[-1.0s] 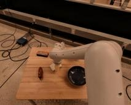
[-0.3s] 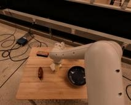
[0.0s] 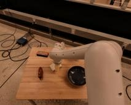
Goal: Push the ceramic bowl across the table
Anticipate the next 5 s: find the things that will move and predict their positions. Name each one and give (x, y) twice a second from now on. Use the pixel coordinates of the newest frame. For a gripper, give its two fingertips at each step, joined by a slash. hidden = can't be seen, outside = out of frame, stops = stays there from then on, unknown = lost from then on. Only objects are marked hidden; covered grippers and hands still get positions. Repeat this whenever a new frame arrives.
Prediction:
black ceramic bowl: (78, 76) (78, 76) (78, 76) (78, 76) (78, 76) (78, 76) (79, 78) (82, 81) (84, 84) (86, 87) (88, 87)
robot's right gripper: (57, 71)/(59, 60) (57, 71)/(59, 60) (57, 71)/(59, 60) (57, 71)/(60, 60) (58, 71)/(63, 61) (61, 74)/(67, 64) (65, 77)/(73, 67) (68, 80)/(76, 70) (70, 82)/(78, 73) (72, 84)/(81, 74) (74, 85)/(83, 75)

